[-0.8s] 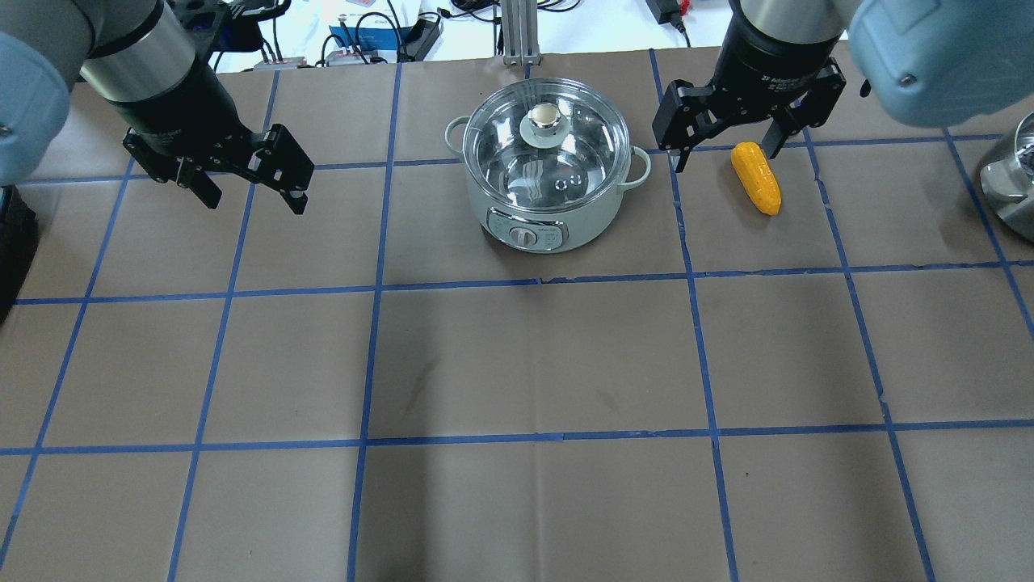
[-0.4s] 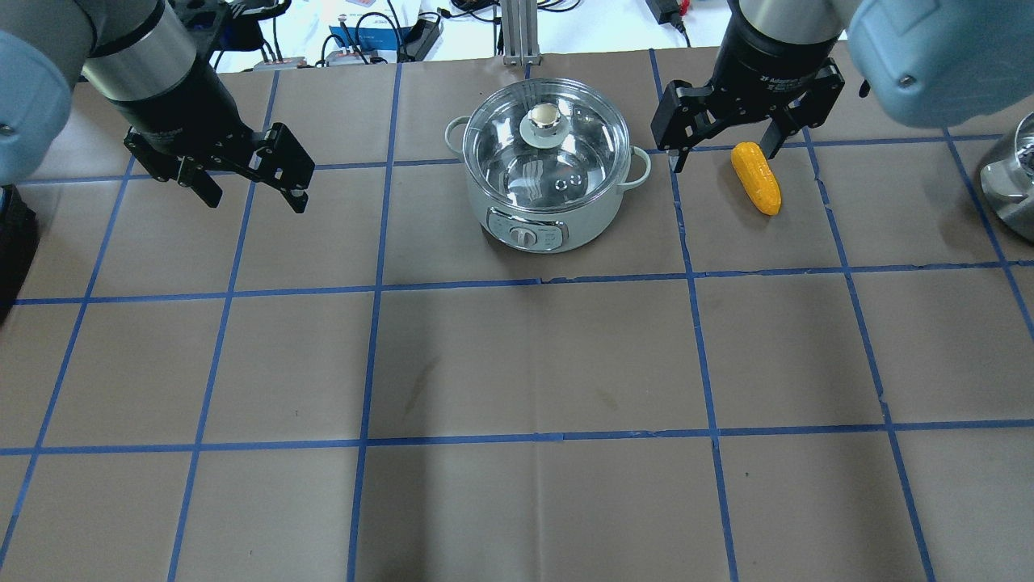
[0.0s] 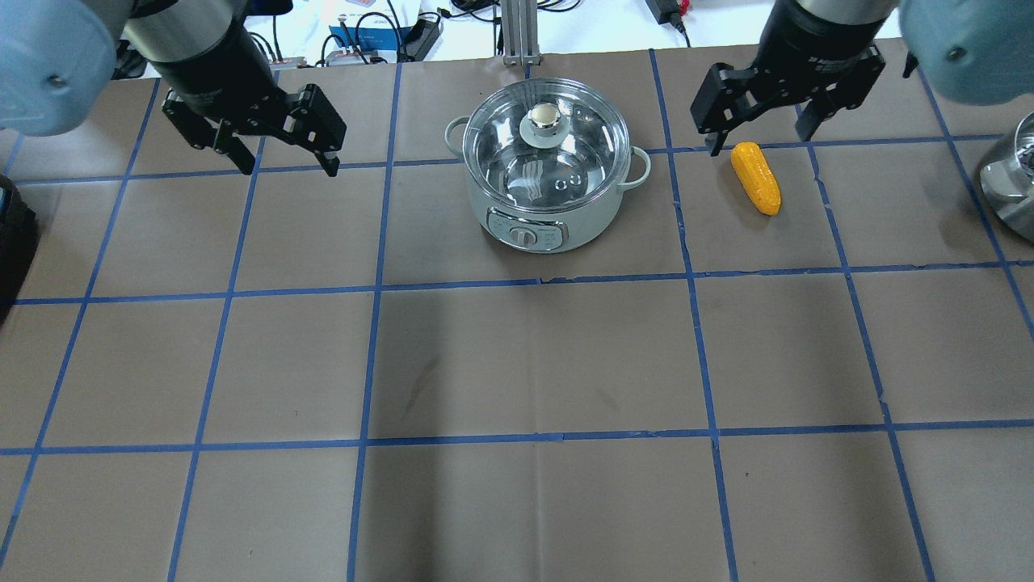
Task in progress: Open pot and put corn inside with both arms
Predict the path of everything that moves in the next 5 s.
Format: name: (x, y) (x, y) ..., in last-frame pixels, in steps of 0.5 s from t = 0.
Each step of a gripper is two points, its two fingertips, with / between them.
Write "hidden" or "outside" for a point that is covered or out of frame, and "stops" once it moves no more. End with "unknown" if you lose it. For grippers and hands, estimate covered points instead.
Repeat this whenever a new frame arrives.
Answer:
glass pot lid: (546, 142) (546, 142) (546, 142) (546, 142) (546, 142) (494, 127) (429, 108) (369, 133) (311, 190) (305, 210) (305, 218)
yellow corn cob: (756, 178) (756, 178) (756, 178) (758, 175) (769, 161) (724, 157) (666, 156) (611, 159) (558, 166) stops
robot's left gripper: (258, 170)/(335, 171) (418, 109)/(485, 110) (488, 110)/(551, 106) (516, 121)/(577, 116) (515, 124)/(575, 120) (525, 115)/(558, 112) (456, 80)/(490, 77) (301, 101)/(334, 96) (284, 171)/(313, 165) (266, 194)/(306, 189) (245, 162)/(302, 155)
robot's right gripper: (715, 149)/(797, 136) (808, 130)/(877, 115) (758, 160)/(812, 147) (738, 189)/(778, 178) (754, 174)/(774, 168) (775, 161)/(799, 155) (687, 166)/(714, 162) (556, 146)/(580, 144) (542, 168)/(563, 166) (536, 146)/(586, 142) (608, 128)/(676, 120)

